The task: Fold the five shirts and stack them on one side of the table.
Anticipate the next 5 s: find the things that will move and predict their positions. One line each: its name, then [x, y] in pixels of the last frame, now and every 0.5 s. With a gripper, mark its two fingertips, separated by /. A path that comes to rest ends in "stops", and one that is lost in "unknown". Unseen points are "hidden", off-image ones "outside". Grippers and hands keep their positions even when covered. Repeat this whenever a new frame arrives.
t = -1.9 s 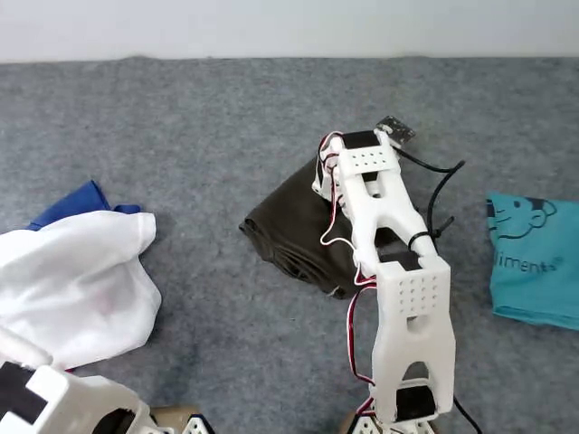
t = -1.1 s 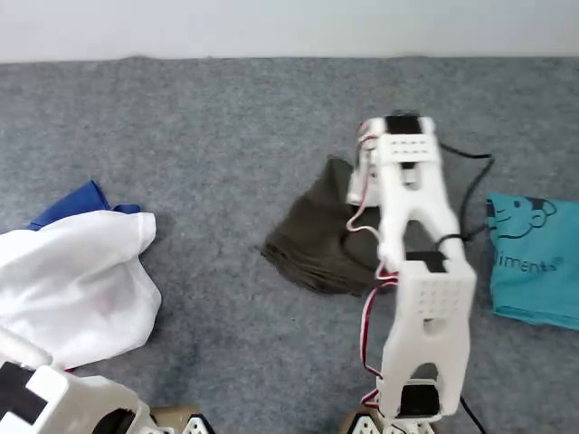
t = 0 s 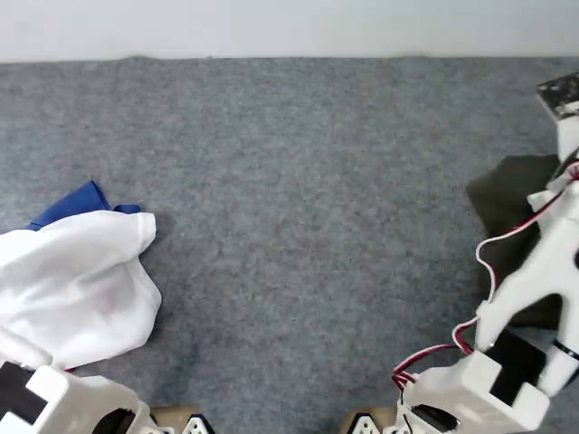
dark olive folded shirt: [539, 240] [543, 249] [543, 252] stops
right gripper: [556, 231]/[564, 229] [570, 244]/[577, 242] [565, 249]/[574, 247] [561, 253]/[570, 251] [556, 256]/[572, 251] [552, 258]/[575, 251] [548, 260]/[573, 253] [542, 255]/[567, 248] [520, 232]/[542, 227] [527, 233]/[541, 230] [572, 239]/[577, 236]

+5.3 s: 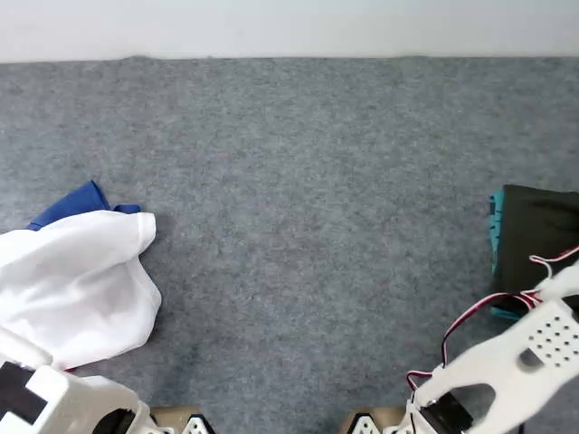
white printed shirt: [74, 289] [74, 289] [74, 289] [74, 289] [74, 289] [69, 285] [61, 260] [136, 256] [192, 254] [215, 256] [215, 256]
left gripper: outside outside [56, 275]/[36, 269] [145, 304]/[112, 289] [157, 318]/[122, 302] [133, 282]/[115, 274] [116, 226]/[109, 223] [225, 210]/[219, 206] [292, 202]/[276, 193] [288, 213]/[255, 195] [265, 259]/[235, 241]
right gripper: outside [572, 241]/[577, 238] [497, 239]/[507, 237] [463, 276]/[472, 275] [469, 289]/[478, 288] [480, 294]/[488, 294] [487, 297]/[495, 297] [487, 297]/[495, 297] [487, 298]/[495, 297] [486, 300]/[494, 299] [483, 305]/[491, 304]

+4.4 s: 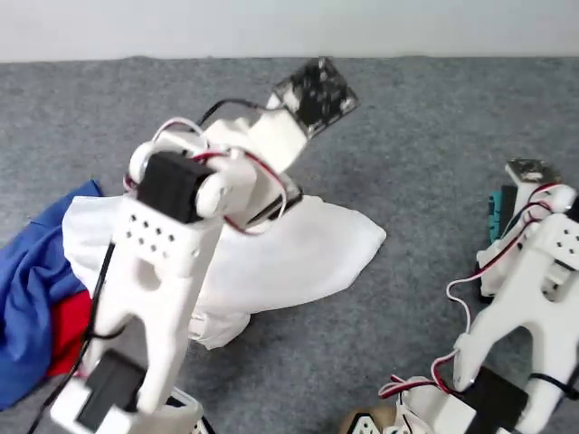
white printed shirt: [215, 256] [215, 256] [215, 256] [215, 256] [215, 255] [213, 255] [210, 255] [207, 259] [205, 264] stops
left gripper: [293, 204]/[259, 185] [270, 250]/[239, 231] [246, 296]/[219, 278] [223, 342]/[199, 324] [216, 335]/[205, 327] [184, 315]/[177, 311] [134, 286]/[126, 283] [137, 295]/[123, 288] [176, 329]/[151, 315] [200, 351]/[175, 332] [211, 363]/[194, 343]
right gripper: [487, 299]/[495, 298] [484, 304]/[492, 303] [481, 309]/[489, 307] [478, 314]/[486, 312] [478, 314]/[486, 312] [478, 314]/[486, 312] [478, 314]/[486, 312] [476, 317]/[484, 315] [472, 323]/[480, 321] stops

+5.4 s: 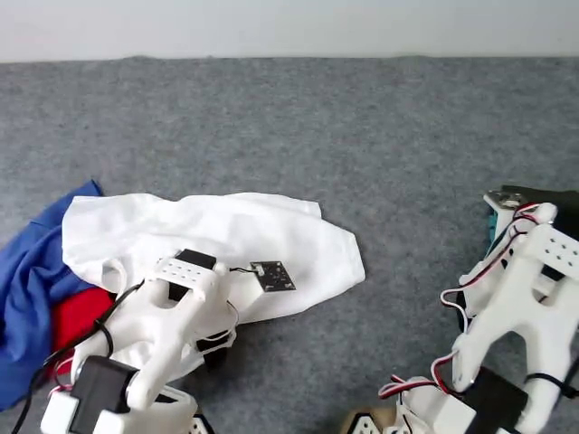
white printed shirt: [204, 267] [201, 259] [193, 254] [184, 259] [181, 260] [181, 260] [181, 251] [181, 235] [222, 237] [222, 272] [223, 273]
left gripper: [211, 364]/[203, 354] [200, 323]/[194, 317] [140, 286]/[134, 282] [75, 303]/[68, 300] [81, 318]/[74, 316] [81, 318]/[74, 316] [72, 280]/[65, 278] [56, 217]/[49, 214] [61, 188]/[54, 185] [115, 275]/[107, 272] [118, 291]/[110, 288]
right gripper: [470, 325]/[479, 324] [464, 324]/[472, 322] [432, 312]/[441, 310] [362, 305]/[375, 296] [287, 317]/[301, 297] [281, 317]/[297, 297] [301, 280]/[314, 265] [338, 217]/[345, 212] [384, 190]/[390, 185] [346, 233]/[355, 227] [327, 231]/[349, 221]

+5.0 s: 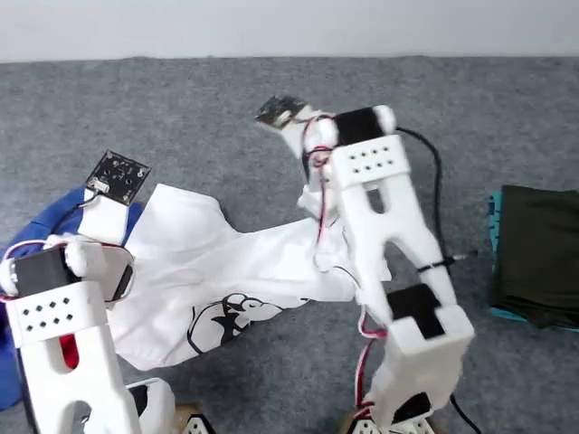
white printed shirt: [223, 273] [223, 273] [223, 275] [223, 276] [223, 274] [226, 274] [226, 275] [232, 245] [242, 193] [241, 165] [249, 167]
left gripper: [118, 291]/[110, 288] [121, 297]/[114, 294] [121, 297]/[114, 294] [121, 297]/[114, 294] [122, 294]/[114, 291] [123, 280]/[116, 278] [126, 279]/[118, 276] [96, 218]/[88, 216] [44, 118]/[36, 117] [7, 96]/[2, 95] [0, 104]/[0, 104]
right gripper: [327, 231]/[349, 221] [313, 253]/[337, 239] [318, 279]/[339, 262] [325, 284]/[335, 273] [324, 259]/[331, 255] [340, 222]/[347, 218] [334, 222]/[342, 217] [359, 190]/[366, 185] [404, 137]/[411, 133] [449, 77]/[463, 73] [504, 67]/[526, 59]

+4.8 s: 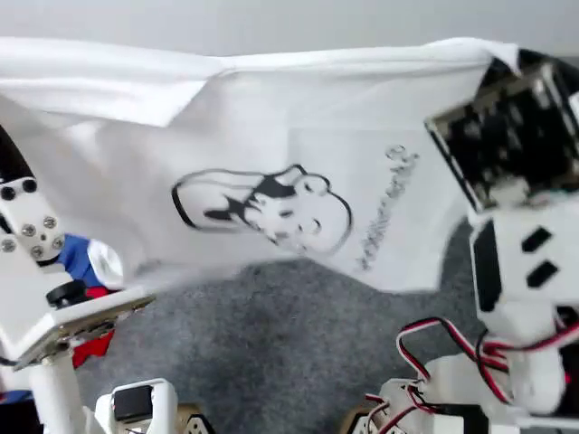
white printed shirt: [249, 163] [249, 174] [276, 237] [357, 307] [348, 315] [348, 316] [348, 316] [348, 316] [348, 312] [329, 276] [309, 235]
left gripper: [0, 104]/[0, 104] [0, 104]/[0, 104] [0, 203]/[0, 203] [90, 118]/[81, 118] [168, 139]/[156, 138] [268, 222]/[244, 204] [307, 231]/[284, 215] [314, 232]/[305, 225] [310, 213]/[304, 209] [273, 145]/[266, 141] [237, 89]/[230, 84]
right gripper: [499, 58]/[520, 51] [510, 80]/[536, 71] [552, 135]/[575, 145] [456, 165]/[463, 160] [425, 195]/[432, 191] [443, 210]/[451, 205] [442, 212]/[450, 208] [442, 212]/[450, 208] [442, 212]/[450, 208] [454, 193]/[462, 189] [461, 168]/[469, 165]

